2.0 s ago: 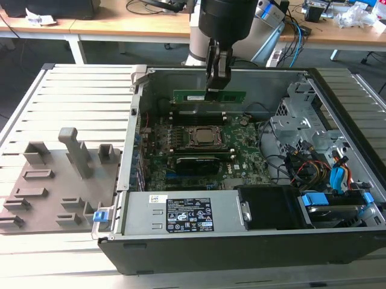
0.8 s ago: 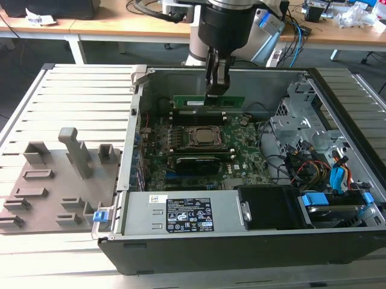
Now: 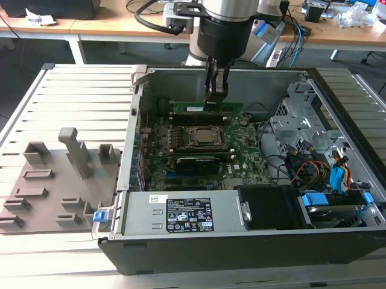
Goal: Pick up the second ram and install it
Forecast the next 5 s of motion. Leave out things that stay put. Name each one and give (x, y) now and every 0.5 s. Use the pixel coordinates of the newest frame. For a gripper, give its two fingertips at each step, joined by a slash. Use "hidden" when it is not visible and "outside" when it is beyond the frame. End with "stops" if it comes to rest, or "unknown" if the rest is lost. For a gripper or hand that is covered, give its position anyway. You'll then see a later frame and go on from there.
green RAM stick: (208, 108) (208, 110) (207, 113) (207, 115) (206, 117) (206, 120) (206, 122) stops
gripper: (207, 114)/(207, 116) (206, 116)/(207, 118) (206, 119)/(206, 120) (206, 121)/(206, 122) (206, 123)/(206, 125) (205, 126)/(206, 127) (205, 127)/(205, 129) (204, 123)/(204, 125) (204, 121)/(204, 122) (203, 124)/(203, 125) (203, 126)/(203, 128)

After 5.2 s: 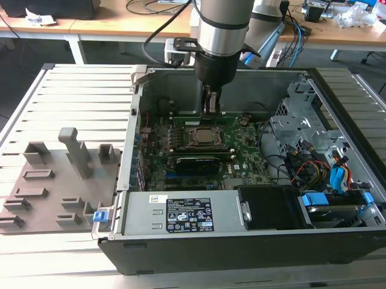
green RAM stick: (204, 122) (203, 124) (203, 126) (203, 128) (203, 129) (202, 132) (202, 134) (202, 136) (202, 137) (202, 139) (202, 143)
gripper: (203, 127)/(203, 128) (203, 129)/(203, 130) (203, 130)/(203, 132) (203, 132)/(203, 134) (202, 134)/(202, 135) (202, 137)/(202, 138) (202, 139)/(202, 140) (202, 140)/(202, 141) (202, 142)/(202, 143) (202, 144)/(202, 145) (202, 147)/(202, 148)

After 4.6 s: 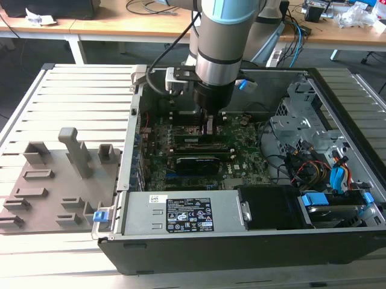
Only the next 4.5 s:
green RAM stick: (202, 140) (202, 144) (202, 146) (202, 147) stops
gripper: (202, 144)/(202, 145) (202, 147)/(202, 149) (202, 151)/(202, 152) stops

